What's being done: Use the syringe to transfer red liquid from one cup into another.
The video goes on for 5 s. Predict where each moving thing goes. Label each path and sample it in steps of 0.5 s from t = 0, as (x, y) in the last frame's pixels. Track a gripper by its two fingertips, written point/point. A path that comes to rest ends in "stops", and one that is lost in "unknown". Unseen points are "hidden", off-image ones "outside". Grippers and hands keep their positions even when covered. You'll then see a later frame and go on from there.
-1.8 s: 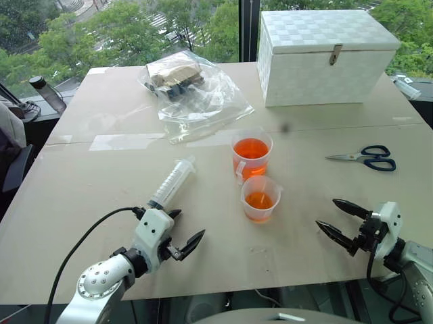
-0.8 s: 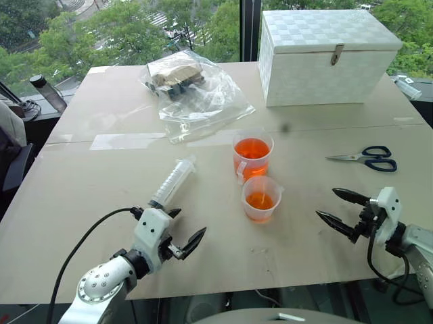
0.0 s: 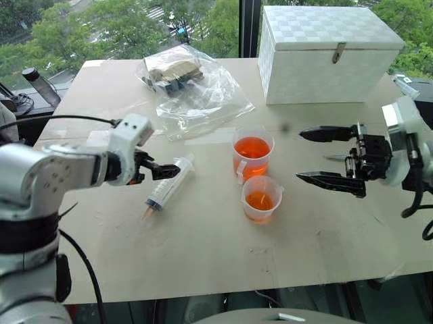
clear plastic syringe: (170, 184) (168, 184) (168, 183) (175, 161) (199, 97) (239, 80) (259, 104) (259, 109) (256, 113) (255, 119) (251, 117)
left gripper: (164, 166)/(181, 169) (166, 174)/(184, 188) (166, 177)/(183, 189) (171, 155)/(186, 165) (192, 95)/(209, 105) (231, 81)/(247, 94) (251, 104)/(265, 119) (251, 108)/(264, 122) (249, 113)/(263, 127) (249, 119)/(262, 132) (244, 119)/(257, 132)
right gripper: (299, 134)/(296, 174) (276, 142)/(277, 186) (282, 134)/(275, 174) (280, 130)/(272, 168) (292, 81)/(276, 109) (304, 37)/(282, 56) (300, 38)/(277, 60) (281, 71)/(269, 97) (262, 82)/(253, 109) (257, 90)/(254, 95) (253, 83)/(251, 88)

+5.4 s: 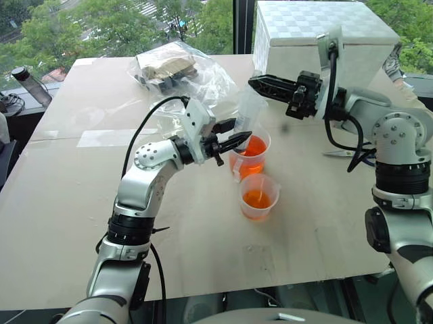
clear plastic syringe: (248, 115) (251, 112) (256, 107) (266, 81) (274, 122) (280, 149) (281, 155) (280, 159) (279, 164) (276, 153) (275, 150)
left gripper: (239, 119)/(252, 132) (242, 117)/(255, 131) (247, 113)/(260, 126) (255, 92)/(271, 107) (261, 132)/(274, 151) (268, 155)/(279, 175) (270, 159)/(281, 178) (271, 159)/(282, 178) (271, 162)/(281, 181) (267, 153)/(278, 171) (266, 151)/(277, 169)
right gripper: (250, 78)/(248, 82) (266, 68)/(260, 79) (285, 67)/(276, 84) (300, 97)/(291, 111) (321, 94)/(313, 106) (312, 95)/(311, 114) (301, 105)/(301, 119) (292, 115)/(291, 121) (292, 127)/(290, 133) (308, 124)/(308, 141) (285, 133)/(274, 161)

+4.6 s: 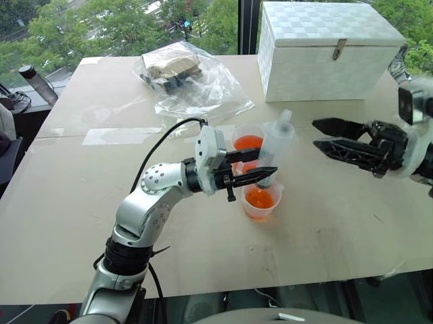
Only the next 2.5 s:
clear plastic syringe: (275, 151) (275, 150) (278, 150) (289, 138) (302, 163) (312, 177)
left gripper: (266, 151)/(277, 169) (266, 151)/(277, 169) (261, 141)/(276, 169) (251, 115)/(269, 153) (204, 153)/(226, 180) (174, 180)/(198, 200)
right gripper: (312, 123)/(313, 142) (279, 135)/(264, 166) (270, 132)/(261, 153) (270, 117)/(267, 130) (297, 134)/(285, 147) (320, 140)/(302, 155)

